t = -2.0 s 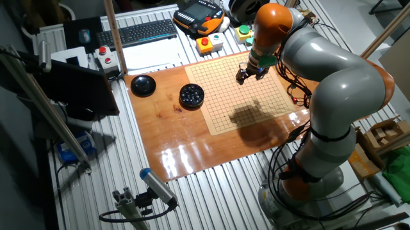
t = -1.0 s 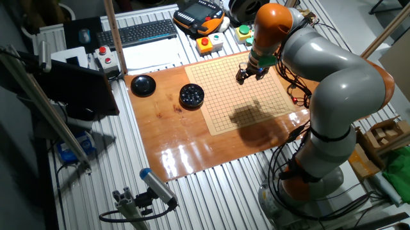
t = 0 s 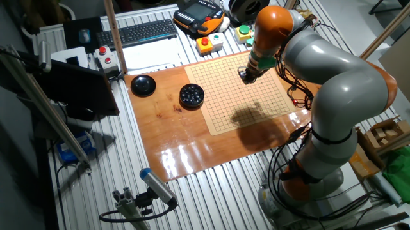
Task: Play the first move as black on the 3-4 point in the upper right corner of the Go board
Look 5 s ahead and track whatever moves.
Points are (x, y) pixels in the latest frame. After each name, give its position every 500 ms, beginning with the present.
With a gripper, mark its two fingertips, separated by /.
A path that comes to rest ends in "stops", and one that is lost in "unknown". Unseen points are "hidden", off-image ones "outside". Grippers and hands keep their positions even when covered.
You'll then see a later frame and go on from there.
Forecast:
gripper: (244, 83)/(249, 82) (245, 83)/(245, 83) (238, 86)/(238, 86) (233, 88)/(233, 88) (229, 89)/(229, 89) (227, 91)/(227, 91) (224, 93)/(224, 93) (224, 94)/(224, 94) (224, 94)/(224, 94) (224, 94)/(224, 94) (220, 93)/(220, 93)

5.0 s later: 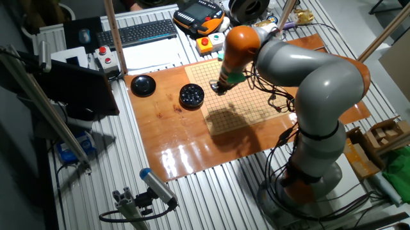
gripper: (219, 93)/(219, 93) (209, 92)/(209, 92) (204, 92)/(204, 92) (201, 92)/(201, 92) (197, 92)/(197, 92) (194, 93)/(194, 93) stops

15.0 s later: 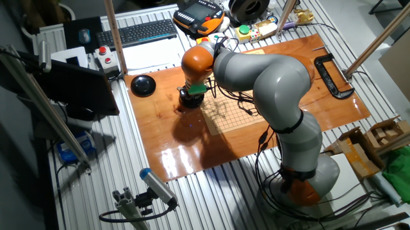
black Go stone: (191, 99) (191, 99) (191, 99) (191, 99) (191, 99) (191, 97) (192, 95) (195, 90) (200, 87) (205, 85) (206, 84)
gripper: (190, 97)/(194, 96) (191, 96)/(193, 96) (191, 96)/(193, 96) (191, 96)/(193, 96) (192, 96)/(192, 96) (192, 96)/(192, 96) (193, 94)/(193, 94) (196, 88)/(196, 88) (201, 85)/(201, 85) (205, 84)/(205, 84) (205, 84)/(205, 84)

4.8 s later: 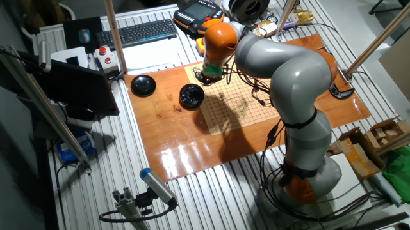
black Go stone: (206, 84) (206, 84) (206, 84) (206, 82) (207, 80) (207, 79) (207, 78) (206, 77) (203, 75) stops
gripper: (205, 84)/(205, 84) (205, 84)/(205, 84) (205, 84)/(205, 84) (204, 83)/(204, 83) (206, 79)/(206, 79) (207, 78)/(207, 78) (206, 78)/(207, 78) (205, 77)/(205, 77) (202, 74)/(202, 74) stops

